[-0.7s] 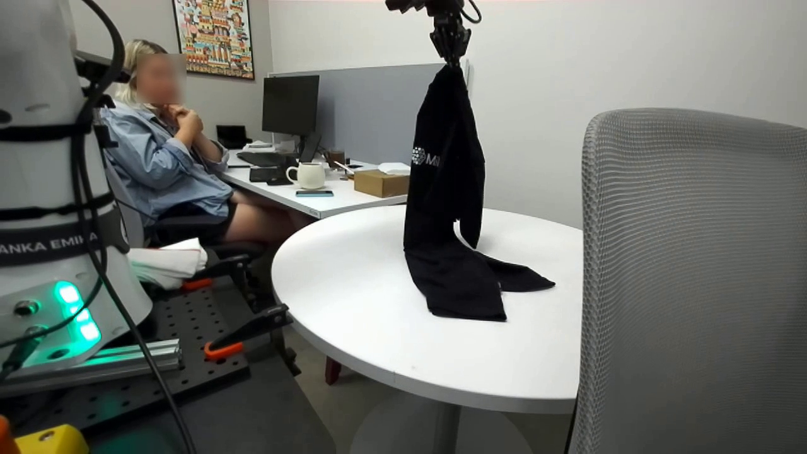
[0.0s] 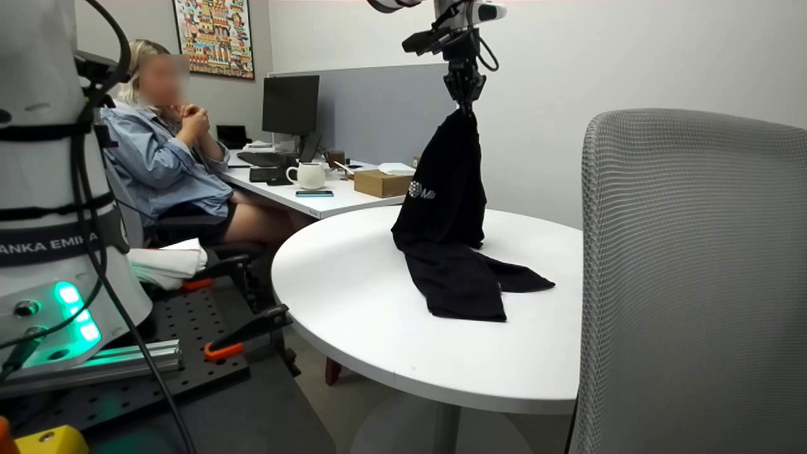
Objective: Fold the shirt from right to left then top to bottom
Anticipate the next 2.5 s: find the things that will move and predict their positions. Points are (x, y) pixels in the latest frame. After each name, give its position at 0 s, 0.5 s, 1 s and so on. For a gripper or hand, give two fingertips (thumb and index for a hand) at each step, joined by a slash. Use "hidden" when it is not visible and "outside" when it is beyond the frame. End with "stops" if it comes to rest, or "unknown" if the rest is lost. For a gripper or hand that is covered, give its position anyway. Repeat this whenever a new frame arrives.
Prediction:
black shirt: (456, 228) (469, 244) (471, 266) (473, 274) stops
hand on the right: (188, 108)/(182, 108) (196, 102)/(202, 95) (188, 105)/(185, 102) stops
gripper: (468, 121)/(467, 121) (512, 160)/(511, 160) (524, 261)/(515, 256) (545, 300)/(516, 281) (493, 290)/(464, 267) (429, 254)/(402, 238)

